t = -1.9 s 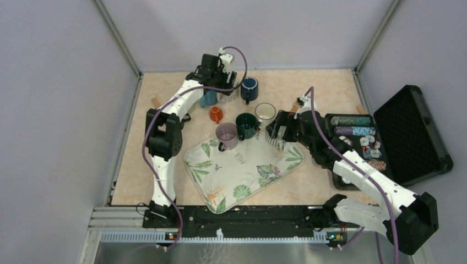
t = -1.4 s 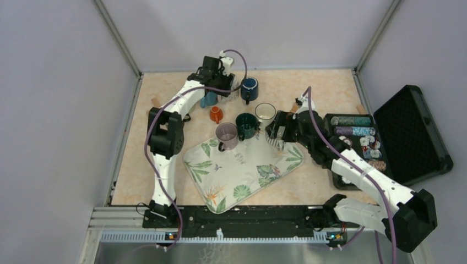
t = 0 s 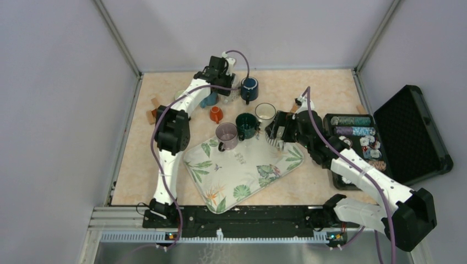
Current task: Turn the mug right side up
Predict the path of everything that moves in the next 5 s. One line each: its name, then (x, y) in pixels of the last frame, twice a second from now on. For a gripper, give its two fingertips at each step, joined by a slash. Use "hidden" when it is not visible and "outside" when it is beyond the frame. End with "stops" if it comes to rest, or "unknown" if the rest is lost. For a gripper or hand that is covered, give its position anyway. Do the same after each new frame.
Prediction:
white floral mug with yellow interior: (230, 89) (230, 89) (230, 89) (231, 87) (231, 73) (248, 60) (265, 57) (270, 57) (274, 57) (272, 60) (271, 67)
robot's left gripper: (223, 91)/(230, 93) (223, 92)/(229, 94) (224, 93)/(228, 94) (224, 92)/(228, 93) (225, 78)/(229, 79) (239, 69)/(243, 69) (256, 67)/(258, 67) (261, 68)/(262, 68) (265, 70)/(266, 69) (264, 73)/(265, 72) (263, 81)/(265, 80)
robot's right gripper: (267, 128)/(286, 129) (267, 128)/(286, 129) (267, 128)/(286, 129) (266, 127)/(284, 129) (262, 116)/(280, 118) (258, 97)/(270, 100) (257, 83)/(262, 86) (261, 77)/(262, 79) (262, 77)/(262, 78) (261, 79)/(262, 80) (262, 84)/(263, 85)

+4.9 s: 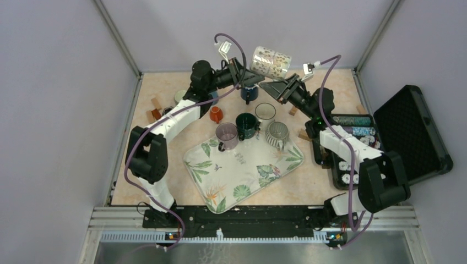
white floral mug with yellow interior: (271, 64) (270, 74) (273, 85) (276, 93) (271, 111) (265, 131) (262, 139) (260, 142) (259, 141) stops
robot's left gripper: (263, 78)/(265, 77) (261, 89)/(267, 87) (259, 89)/(266, 89) (254, 90)/(263, 90) (241, 88)/(255, 89) (235, 91)/(250, 93) (233, 93)/(249, 95) (232, 94)/(247, 96) stops
robot's right gripper: (261, 83)/(262, 84) (264, 91)/(266, 91) (268, 101)/(270, 102) (273, 105)/(276, 105) (272, 121)/(275, 120) (267, 144)/(269, 143) (262, 151)/(265, 150) (262, 155)/(265, 154) (261, 153)/(264, 151) (259, 151)/(263, 150) (255, 150)/(266, 146)

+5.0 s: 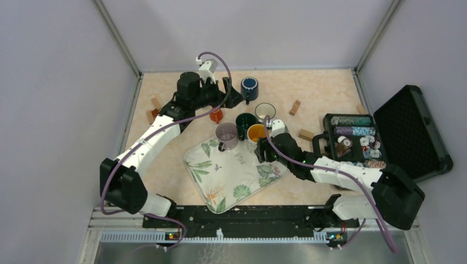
light blue mug with red flower: hidden hidden (209, 96) (209, 96) (209, 96) (211, 97) (213, 97) (214, 96) (215, 91) (217, 85) (223, 75)
robot's left gripper: (229, 96)/(244, 97) (220, 98)/(237, 99) (207, 100)/(226, 100) (202, 97)/(220, 98) (201, 98)/(218, 99) (208, 97)/(224, 98) (206, 97)/(219, 97) (208, 100)/(215, 100) (210, 99)/(213, 99) (212, 96)/(215, 96) (218, 80)/(221, 80)
robot's right gripper: (255, 150)/(267, 146) (255, 148)/(274, 141) (258, 134)/(278, 129) (263, 132)/(283, 128) (264, 132)/(284, 128) (264, 132)/(283, 129) (263, 132)/(283, 129) (263, 133)/(283, 129) (263, 133)/(283, 129) (263, 133)/(282, 129) (260, 126)/(279, 124)

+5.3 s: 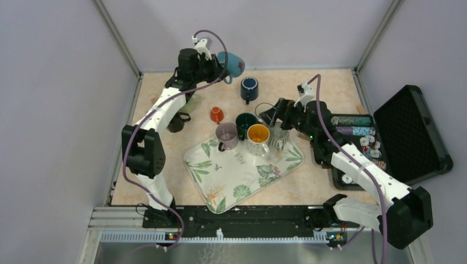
light blue mug with red flower: (231, 65) (251, 68) (269, 70) (277, 71) (279, 71) (278, 74) (278, 80) (275, 91) (261, 107) (238, 124) (235, 142)
robot's left gripper: (226, 73)/(229, 73) (247, 77)/(248, 77) (264, 79)/(265, 79) (270, 81)/(271, 81) (273, 82)/(274, 82) (273, 84)/(274, 84) (269, 91)/(274, 91) (246, 92)/(260, 95) (206, 99)/(225, 98) (195, 89)/(216, 88) (193, 88)/(214, 88)
robot's right gripper: (260, 114)/(276, 114) (260, 101)/(271, 102) (264, 95)/(270, 95) (267, 91)/(270, 91) (269, 89)/(270, 89) (269, 91)/(269, 91) (270, 96)/(271, 97) (272, 106)/(273, 106) (261, 126)/(263, 126) (239, 142)/(241, 141) (244, 161)/(246, 160)

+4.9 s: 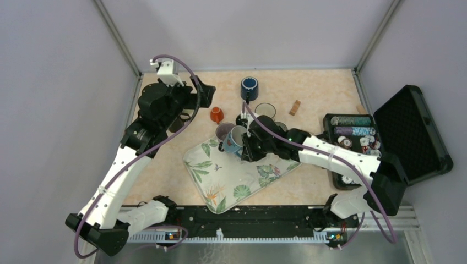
light blue mug with red flower: (235, 140) (236, 149) stops
robot's left gripper: (193, 87)/(214, 87) (194, 90)/(215, 91) (193, 91)/(214, 91) (193, 91)/(214, 91) (193, 92)/(214, 92) (194, 93)/(215, 93) (189, 92)/(211, 91) (185, 98)/(205, 89) (204, 98)/(222, 93) (234, 89)/(250, 90) (242, 93)/(252, 95)
robot's right gripper: (243, 157)/(244, 156) (244, 165)/(246, 164) (246, 164)/(248, 163) (246, 164)/(247, 163) (245, 163)/(248, 162) (242, 162)/(248, 159) (232, 155)/(249, 146) (248, 124)/(266, 119) (261, 118)/(280, 115) (266, 116)/(285, 114) (267, 115)/(287, 114)

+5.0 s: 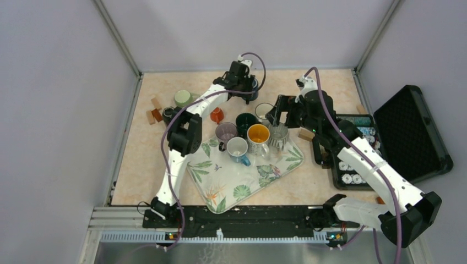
navy blue mug: (250, 89) (250, 89) (249, 88) (248, 80) (253, 59) (263, 58) (272, 59) (279, 60) (281, 62) (281, 64) (280, 71)
robot's left gripper: (242, 93)/(252, 95) (243, 95)/(251, 96) (246, 95)/(247, 95) (244, 90)/(245, 90) (248, 68)/(250, 68) (259, 69)/(260, 69) (265, 70)/(265, 70) (271, 73)/(271, 72) (274, 76)/(274, 76) (274, 77)/(274, 77) (273, 82)/(276, 82)
robot's right gripper: (267, 115)/(287, 114) (268, 117)/(287, 117) (267, 118)/(287, 117) (266, 117)/(285, 117) (267, 103)/(284, 105) (273, 89)/(282, 91) (273, 83)/(276, 85) (273, 81)/(273, 82) (272, 82)/(272, 82) (272, 83)/(272, 83) (272, 88)/(272, 88)

